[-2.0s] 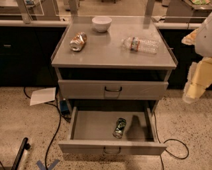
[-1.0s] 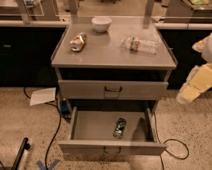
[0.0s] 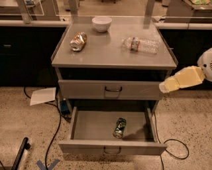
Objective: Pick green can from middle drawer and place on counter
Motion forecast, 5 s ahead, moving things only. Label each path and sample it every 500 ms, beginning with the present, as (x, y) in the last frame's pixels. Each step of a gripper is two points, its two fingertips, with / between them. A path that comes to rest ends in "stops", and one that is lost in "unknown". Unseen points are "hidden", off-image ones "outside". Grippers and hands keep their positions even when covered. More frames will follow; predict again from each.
robot gripper with yellow fingers: (161, 88)/(203, 63) (159, 89)/(203, 69) (148, 96)/(188, 84) (135, 105)/(168, 98) (131, 108)/(163, 102) (129, 109)/(159, 106) (126, 112)/(154, 113) (124, 113)/(152, 117) (122, 115)/(149, 120) (114, 120)/(141, 125) (109, 123)/(135, 127)

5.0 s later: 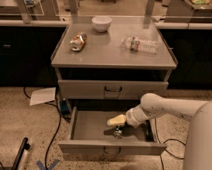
robot gripper with yellow fingers: (109, 123)/(135, 127) (108, 124)/(134, 128) (105, 123)/(131, 127) (103, 123)/(129, 126) (103, 123)/(130, 126) (103, 124)/(130, 127) (104, 124)/(130, 127) (104, 125)/(130, 128) (107, 127)/(129, 129) (111, 128)/(126, 129) (111, 128)/(122, 129)

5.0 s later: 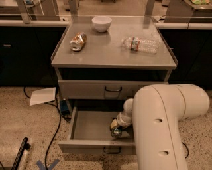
green can: (117, 128) (117, 128) (118, 127) (123, 125) (128, 123) (128, 123) (128, 126) (131, 126) (133, 122) (132, 112) (127, 93)
robot gripper with yellow fingers: (111, 128)/(122, 129) (112, 128)/(123, 128) (113, 127)/(124, 127) (118, 125)/(128, 125) (123, 123)/(132, 122) (123, 124)/(132, 123) (123, 128)/(132, 126) (126, 129)/(135, 125) (127, 125)/(137, 121) (127, 117)/(136, 111) (121, 99)/(131, 92)

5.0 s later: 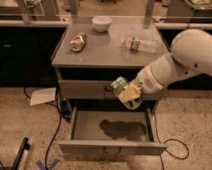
green can: (127, 93) (125, 84) (118, 73) (109, 63) (100, 53) (101, 49) (99, 45) (97, 44) (95, 42) (99, 44) (102, 47)
robot gripper with yellow fingers: (121, 99)/(131, 92) (118, 89)/(129, 82) (111, 79)/(122, 72) (103, 69)/(113, 62) (94, 59)/(104, 52) (95, 54)/(105, 48) (93, 50)/(103, 44) (91, 48)/(101, 43) (90, 46)/(99, 41) (93, 48)/(103, 43) (97, 50)/(107, 46)

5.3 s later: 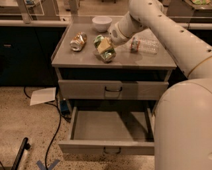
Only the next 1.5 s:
robot gripper with yellow fingers: (99, 51)/(109, 47) (96, 51)/(112, 47) (93, 51)/(115, 47) (91, 51)/(117, 47)

